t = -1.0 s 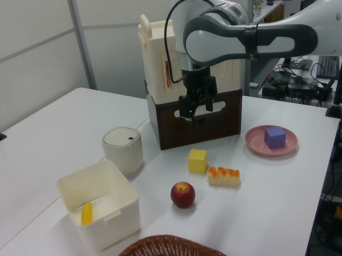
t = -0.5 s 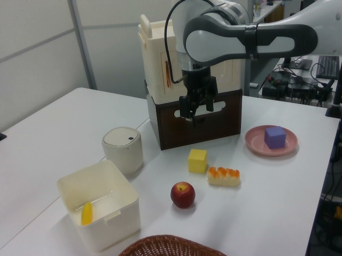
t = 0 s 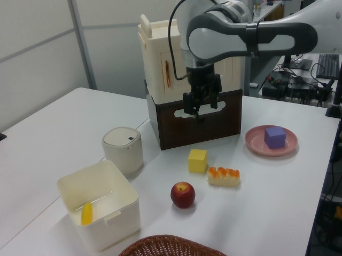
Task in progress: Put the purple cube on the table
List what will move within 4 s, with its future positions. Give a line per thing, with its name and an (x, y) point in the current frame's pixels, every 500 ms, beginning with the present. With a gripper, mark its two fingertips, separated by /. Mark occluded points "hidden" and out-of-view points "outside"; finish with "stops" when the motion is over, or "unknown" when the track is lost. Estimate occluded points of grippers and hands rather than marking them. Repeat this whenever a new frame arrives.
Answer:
purple cube: (275, 137) (275, 137) (275, 137) (275, 137) (275, 137) (270, 140) (247, 149) (227, 153) (217, 151)
gripper: (214, 108)/(197, 122) (236, 97)/(223, 109) (262, 99)/(257, 111) (270, 117)/(270, 131) (272, 129)/(273, 142) (273, 128)/(273, 137) (247, 127)/(246, 137) (226, 131)/(219, 147) (202, 130)/(190, 147)

